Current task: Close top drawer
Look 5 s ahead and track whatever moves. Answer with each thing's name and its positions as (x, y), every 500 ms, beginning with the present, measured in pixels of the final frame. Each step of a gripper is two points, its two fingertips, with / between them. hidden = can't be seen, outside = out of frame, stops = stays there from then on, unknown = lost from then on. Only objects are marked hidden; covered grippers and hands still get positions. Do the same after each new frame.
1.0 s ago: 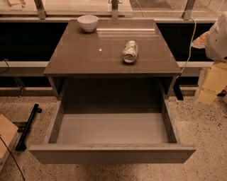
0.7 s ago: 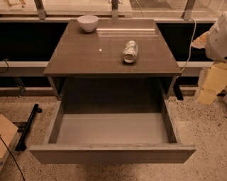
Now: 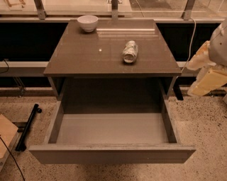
grey top drawer: (112, 120) (112, 120) (112, 120) (112, 120) (112, 120) (112, 120) (112, 120) (112, 120) (112, 119) (112, 116) (112, 113)
robot gripper with yellow fingers: (187, 67)/(189, 94) (186, 94)/(187, 97) (185, 113)/(186, 118) (182, 113)/(183, 119) (176, 118)/(177, 124) (172, 135)/(173, 140) (170, 146)/(171, 151) (168, 154)/(169, 160) (167, 157)/(168, 163) (166, 154)/(168, 159) (165, 151)/(167, 156)

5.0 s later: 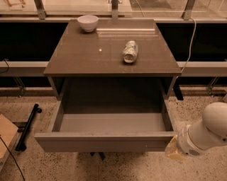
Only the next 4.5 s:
grey top drawer: (112, 113) (112, 111) (112, 108) (112, 106) (113, 102) (113, 98) (113, 95) (113, 93) (113, 92) (113, 90)
robot gripper with yellow fingers: (165, 151)/(167, 156) (162, 146)/(163, 151) (157, 138)/(158, 142) (155, 133)/(155, 137) (152, 125)/(153, 129) (150, 117)/(150, 121) (149, 112)/(149, 115) (149, 108)/(149, 112) (149, 106)/(149, 109) (151, 100)/(149, 122)

